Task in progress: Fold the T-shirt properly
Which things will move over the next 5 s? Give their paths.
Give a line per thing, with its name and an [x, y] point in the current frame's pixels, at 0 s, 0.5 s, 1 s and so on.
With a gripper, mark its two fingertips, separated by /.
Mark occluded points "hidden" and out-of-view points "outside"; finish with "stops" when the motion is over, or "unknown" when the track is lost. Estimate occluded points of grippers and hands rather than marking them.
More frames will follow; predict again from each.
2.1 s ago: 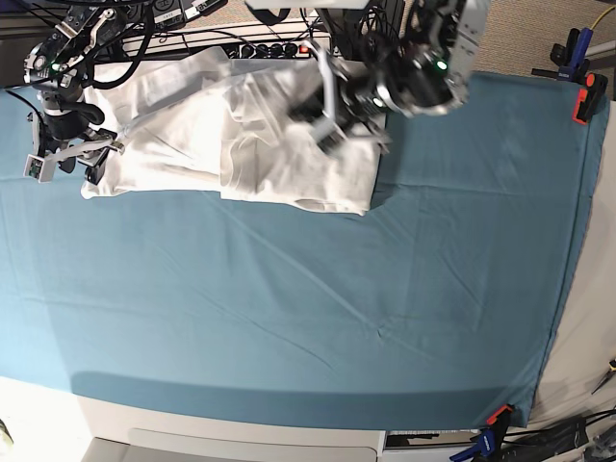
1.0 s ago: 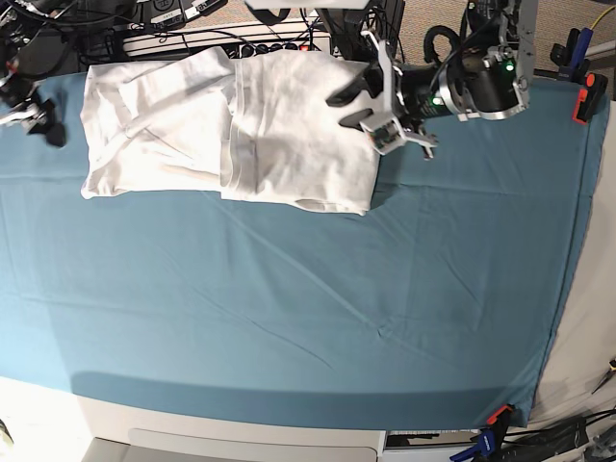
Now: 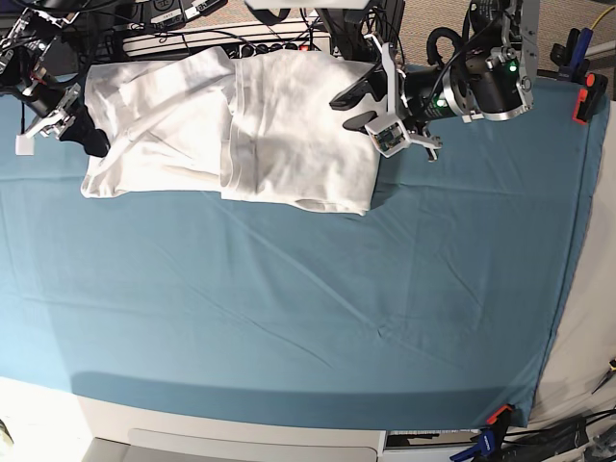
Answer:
white T-shirt: [236, 130] [242, 130] [266, 130] [305, 130] stops
robot's left gripper: [346, 126]/[335, 106] [346, 125]/[335, 106] [406, 157]/[391, 141] [427, 154]/[411, 139] [429, 154]/[414, 139] [432, 151]/[417, 136] [443, 152]/[429, 136] [444, 152]/[429, 137] [442, 152]/[428, 137] [443, 153]/[428, 138] [498, 133]/[497, 133]
robot's right gripper: [114, 145]/[108, 138] [145, 140]/[142, 139] [183, 142]/[181, 143] [291, 130]/[288, 132] [326, 160]/[323, 161] [352, 155]/[332, 165] [314, 136]/[293, 150] [190, 144]/[190, 144] [281, 120]/[280, 120] [361, 100]/[360, 100] [154, 224]/[154, 224]

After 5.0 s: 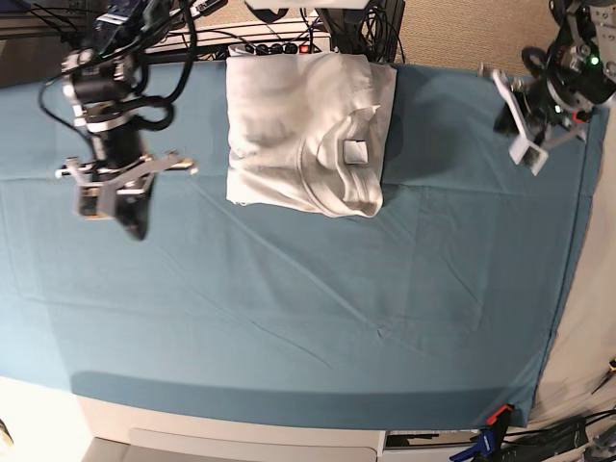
white T-shirt: [309, 130] [309, 130] [311, 129] [313, 127] [311, 127] [309, 126] [311, 126] [323, 128] [340, 136] [350, 140] [350, 136]
robot's left gripper: [498, 133]/[497, 133] [467, 93]/[449, 78] [429, 89]/[412, 75] [399, 79]/[383, 66] [382, 86]/[366, 74] [375, 82]/[373, 80] [385, 110]/[383, 108] [400, 149]/[398, 148] [407, 209]/[405, 208] [386, 249]/[385, 248] [387, 256]/[386, 255]
robot's right gripper: [154, 224]/[154, 224] [218, 224]/[199, 223] [234, 218]/[217, 216] [285, 202]/[271, 203] [285, 202]/[271, 202] [266, 203]/[265, 203] [268, 186]/[266, 186] [258, 148]/[256, 149] [271, 140]/[269, 140] [287, 134]/[286, 134] [289, 118]/[288, 118]

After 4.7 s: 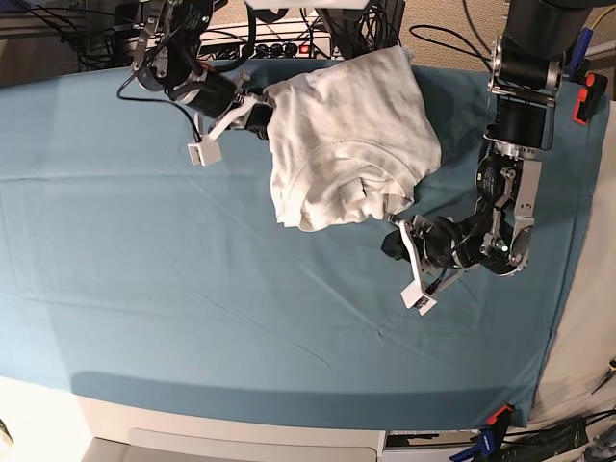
white T-shirt: [350, 139] [350, 134] [350, 128] [350, 125] [346, 126] [346, 126] [346, 127] [346, 130] stops
robot's left gripper: [387, 253]/[386, 253] [387, 257]/[386, 257] [388, 256]/[387, 255] [403, 255]/[399, 252] [449, 246]/[443, 242] [486, 183]/[486, 183] [437, 128]/[436, 127] [380, 85]/[380, 84] [372, 83]/[371, 83] [387, 86]/[386, 86] [396, 93]/[395, 92]
robot's right gripper: [288, 122]/[287, 122] [291, 106]/[289, 106] [295, 91]/[294, 91] [283, 83]/[282, 83] [210, 135]/[190, 140] [343, 132]/[343, 132] [346, 144]/[346, 144] [340, 154]/[339, 155] [314, 159]/[313, 159] [258, 187]/[257, 187] [227, 188]/[226, 188]

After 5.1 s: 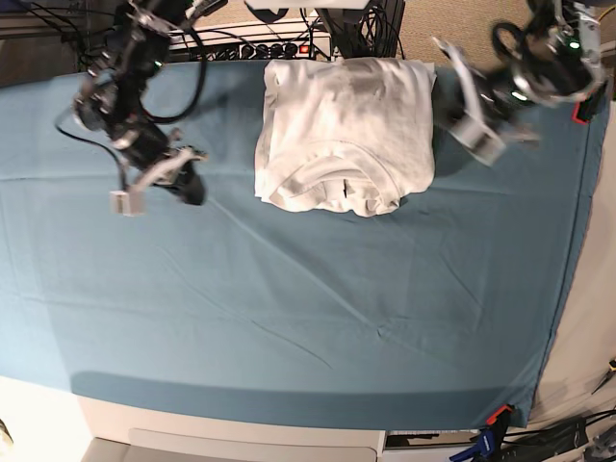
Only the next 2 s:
robot's left gripper: [444, 128]/[444, 127] [569, 104]/[568, 104] outside [415, 3]/[414, 3] [407, 23]/[406, 22]
robot's right gripper: [205, 190]/[205, 190] [116, 60]/[116, 60] outside [198, 2]/[198, 2] [202, 12]/[202, 12]

